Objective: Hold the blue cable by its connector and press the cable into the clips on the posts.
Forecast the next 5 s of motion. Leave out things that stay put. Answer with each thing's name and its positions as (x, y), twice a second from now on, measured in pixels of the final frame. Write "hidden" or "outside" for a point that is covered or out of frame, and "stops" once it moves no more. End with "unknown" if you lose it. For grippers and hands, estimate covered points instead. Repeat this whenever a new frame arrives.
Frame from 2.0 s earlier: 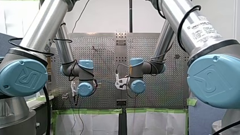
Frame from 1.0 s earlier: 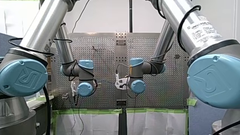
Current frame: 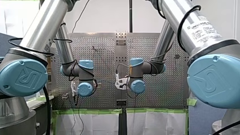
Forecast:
blue cable: (80, 103) (80, 103) (80, 103) (80, 103) (80, 103) (80, 103) (80, 103) (80, 104) (78, 106) (77, 107) (78, 103)
robot's left gripper: (94, 82) (94, 82) (94, 82) (94, 82) (94, 82) (94, 82) (94, 82) (94, 82) (88, 90) (87, 92) (89, 88)
robot's right gripper: (128, 80) (128, 80) (128, 80) (128, 80) (128, 80) (128, 80) (128, 82) (129, 88) (129, 88) (129, 88) (126, 81)

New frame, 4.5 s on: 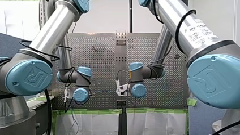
blue cable: (77, 107) (78, 103) (78, 99) (78, 94) (79, 90) (78, 87) (75, 86) (76, 85) (77, 85) (77, 84) (78, 83)
robot's left gripper: (87, 92) (89, 88) (89, 82) (89, 74) (91, 61) (86, 58) (82, 59) (84, 53) (84, 49) (85, 46) (86, 41)
robot's right gripper: (129, 88) (126, 81) (124, 69) (123, 67) (119, 62) (117, 57) (114, 53) (114, 52) (116, 51) (116, 49) (116, 48)

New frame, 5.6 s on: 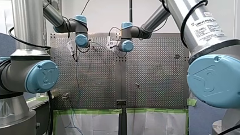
robot's left gripper: (87, 43) (88, 48) (89, 48) (88, 46) (88, 45) (88, 45) (88, 44) (89, 47) (89, 45) (90, 47) (88, 50)
robot's right gripper: (115, 47) (115, 49) (116, 50) (115, 48) (114, 52) stops

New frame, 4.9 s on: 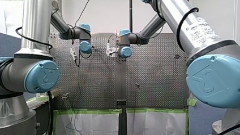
robot's right gripper: (115, 53) (115, 53) (115, 53) (114, 52) (115, 52) (115, 51) (115, 51) (116, 51) (116, 51) (116, 49) (119, 49)

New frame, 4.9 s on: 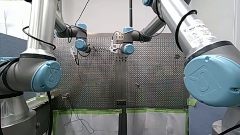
robot's left gripper: (89, 49) (87, 51) (86, 52) (86, 53) (86, 49) (88, 51) (89, 53) (90, 47) (91, 47) stops

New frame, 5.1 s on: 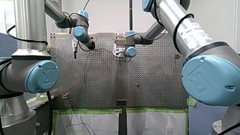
blue cable: (86, 85) (85, 85) (87, 85) (86, 85) (86, 85) (86, 85) (86, 85) (86, 85) (87, 84) (86, 81) (84, 77)
robot's left gripper: (94, 46) (97, 47) (100, 44) (103, 46) (103, 47) (104, 48) (104, 48) (104, 48) (105, 46) (109, 50) (114, 61)
robot's right gripper: (122, 53) (122, 53) (123, 52) (123, 52) (122, 52) (122, 52) (122, 52) (122, 52) (123, 54) (128, 61) (134, 67)

